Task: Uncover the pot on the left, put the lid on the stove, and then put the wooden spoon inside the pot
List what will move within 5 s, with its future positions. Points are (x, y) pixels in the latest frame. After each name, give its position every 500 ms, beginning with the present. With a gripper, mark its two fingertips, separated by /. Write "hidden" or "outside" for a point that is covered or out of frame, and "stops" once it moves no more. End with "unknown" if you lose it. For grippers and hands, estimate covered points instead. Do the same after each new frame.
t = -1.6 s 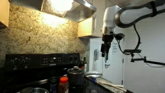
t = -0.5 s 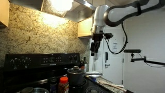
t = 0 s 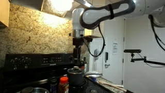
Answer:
gripper: (79, 58)/(76, 63) (71, 59)/(70, 64) (66, 61)/(65, 66) (51, 72)/(52, 78) (40, 79)/(43, 85) (32, 80)/(35, 86) (31, 87)/outside (31, 91)/outside outside (32, 91)/outside (31, 87)/outside

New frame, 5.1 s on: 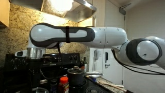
large glass lid with black knob: (28, 92) (28, 92) (28, 92) (27, 92) (30, 86) (36, 72) (46, 64) (48, 64) (48, 63) (42, 69) (47, 69)
gripper: (30, 88)/outside (28, 90)/outside (29, 92)/outside (28, 90)/outside (31, 81)/(33, 85) (40, 63)/(41, 66) (50, 54)/(49, 56) (51, 56)/(51, 58) (51, 56)/(50, 58) (46, 62)/(44, 64) (48, 63)/(45, 66)

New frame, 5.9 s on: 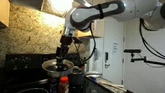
large glass lid with black knob: (58, 68) (70, 72) (84, 72) (91, 77) (90, 82) (89, 86) (91, 90) stops
gripper: (62, 60)/(58, 62) (73, 66)/(69, 67) (87, 67)/(83, 67) (93, 69)/(90, 69) (92, 78)/(88, 79) (90, 78)/(85, 79) (94, 87)/(90, 88) (94, 85)/(88, 87) (97, 80)/(90, 81) (111, 71)/(104, 72) (117, 68)/(110, 68)

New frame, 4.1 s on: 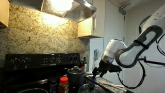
gripper: (100, 77)/(93, 78) (115, 69)/(108, 70) (117, 68)/(110, 68) (114, 54)/(106, 53) (116, 53)/(109, 53) (116, 53)/(109, 53) (116, 59)/(110, 59) (117, 71)/(112, 71) (115, 80)/(111, 82) (114, 81)/(110, 83) (113, 83)/(109, 85)

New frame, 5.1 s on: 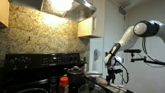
wooden spoon: (110, 84) (110, 84) (110, 84) (110, 84) (110, 84) (110, 84) (110, 84) (111, 84) (112, 81) (116, 75) (117, 73)
gripper: (113, 83)/(109, 85) (113, 84)/(109, 85) (113, 84)/(110, 85) (113, 85)/(111, 86) (114, 84)/(110, 85) (114, 84)/(110, 86) (114, 85)/(111, 86) (113, 85)/(112, 85) (113, 82)/(112, 83) (118, 76)/(117, 76) (118, 72)/(117, 73)

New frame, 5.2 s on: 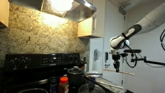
wooden spoon: (118, 72) (111, 62) (96, 58) (88, 59) (86, 58) (75, 53) (59, 65) (49, 74) (49, 76) (45, 82) (41, 88)
gripper: (118, 72)/(118, 72) (113, 61)/(113, 62) (99, 58)/(100, 59) (91, 58)/(92, 59) (90, 57)/(91, 58) (80, 50)/(81, 51) (64, 62)/(66, 63) (55, 69)/(58, 70) (55, 70)/(58, 71) (46, 81)/(48, 82) (42, 85)/(45, 85)

